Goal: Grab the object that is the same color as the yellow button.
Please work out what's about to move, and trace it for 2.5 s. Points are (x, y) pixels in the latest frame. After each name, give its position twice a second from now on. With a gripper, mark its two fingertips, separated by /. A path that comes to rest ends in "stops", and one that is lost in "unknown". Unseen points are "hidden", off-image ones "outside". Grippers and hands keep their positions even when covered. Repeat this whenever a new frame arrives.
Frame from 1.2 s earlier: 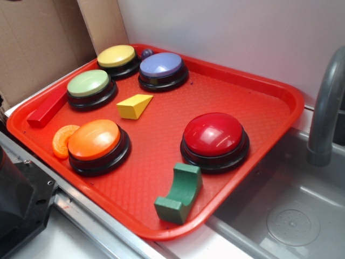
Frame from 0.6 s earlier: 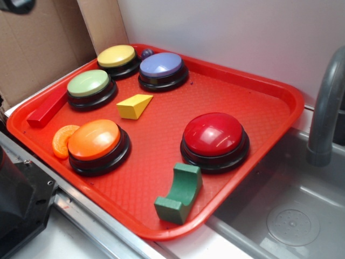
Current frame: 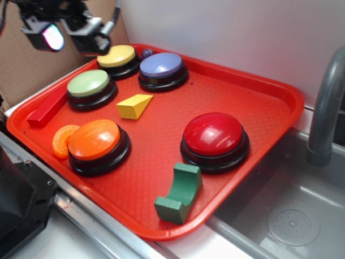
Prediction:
yellow wedge block: (134, 106) (134, 106) (134, 106) (130, 107) (122, 90) (115, 73)
robot's right gripper: (65, 54)/(103, 55) (102, 86)/(140, 85) (111, 108)/(148, 109) (115, 114)/(146, 113) (117, 114)/(143, 113) (107, 67)/(132, 69)

